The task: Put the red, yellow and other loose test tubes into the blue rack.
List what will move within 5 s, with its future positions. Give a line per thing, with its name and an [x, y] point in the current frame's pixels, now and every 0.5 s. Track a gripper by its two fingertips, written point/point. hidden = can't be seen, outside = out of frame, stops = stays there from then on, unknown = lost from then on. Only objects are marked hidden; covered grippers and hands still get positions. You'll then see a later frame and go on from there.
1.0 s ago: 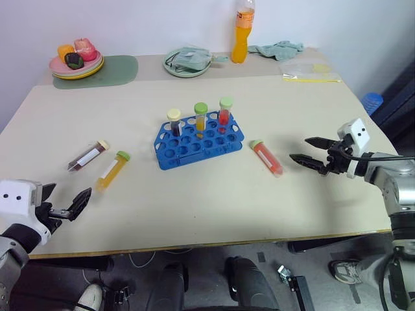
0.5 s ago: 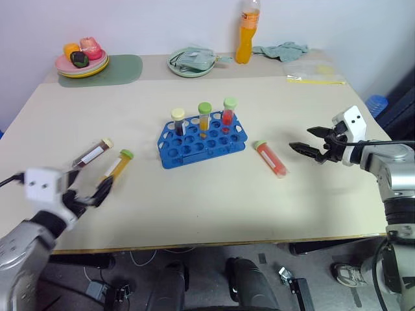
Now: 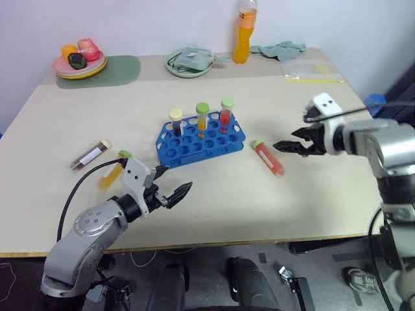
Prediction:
red test tube with light green cap: [269, 158] [269, 158] [265, 145] [246, 114] [231, 118] [230, 118] [231, 126] [230, 130] [230, 130] [231, 130] [234, 131]
yellow test tube with green cap: [113, 171] [113, 171] [113, 171] [113, 171] [113, 171] [113, 171] [113, 171] [113, 171] [112, 171] [119, 167] [164, 144]
left gripper: [170, 167]/[193, 182] [182, 176]/[205, 194] [183, 175]/[206, 192] [184, 170]/[207, 187] [185, 166]/[208, 183] [185, 166]/[208, 183] [148, 150]/[173, 166] [91, 148]/[115, 152] [104, 159]/[120, 170] [113, 161]/[126, 169] [158, 142]/[171, 148]
right gripper: [273, 145]/[291, 133] [259, 157]/[278, 146] [257, 146]/[269, 138] [237, 113]/[252, 109] [224, 115]/[238, 113] [223, 115]/[236, 113] [221, 109]/[243, 102] [223, 120]/[247, 103] [206, 179]/[217, 150] [204, 182]/[217, 153] [212, 180]/[227, 156]

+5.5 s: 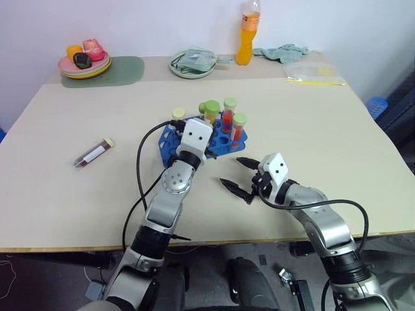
yellow test tube with green cap: [209, 122] [212, 126] [212, 132] [211, 136] stops
dark brown test tube with cream cap: [90, 155] [90, 155] [90, 155] [90, 155] [90, 155] [93, 152] [122, 139] [160, 132] [191, 128] [191, 130] [185, 141]
left gripper: [204, 123]/[216, 126] [190, 113]/[209, 119] [170, 102]/[195, 110] [97, 82]/[132, 90] [79, 140]/[102, 150] [84, 152]/[93, 159] [114, 139]/[124, 144] [153, 133]/[164, 136] [184, 130]/[196, 132] [184, 133]/[196, 135] [178, 139]/[206, 149]
right gripper: [219, 178]/[236, 159] [220, 178]/[237, 158] [220, 177]/[238, 157] [220, 178]/[237, 158] [203, 192]/[214, 160] [205, 190]/[217, 160] [206, 188]/[220, 160] [208, 184]/[223, 159] [209, 180]/[226, 157] stops

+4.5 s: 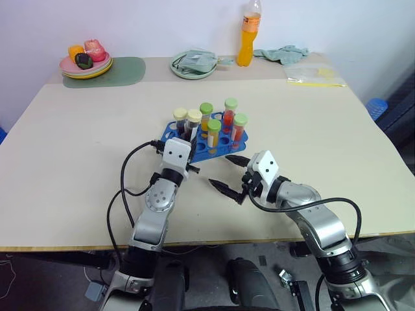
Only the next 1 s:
dark brown test tube with cream cap: [191, 130] [185, 141] [188, 141]
left gripper: [184, 133]/[196, 135] [178, 139]/[206, 149] [112, 162]/[140, 172]
right gripper: [208, 179]/[224, 156] [207, 178]/[224, 155] [243, 170]/[258, 147]

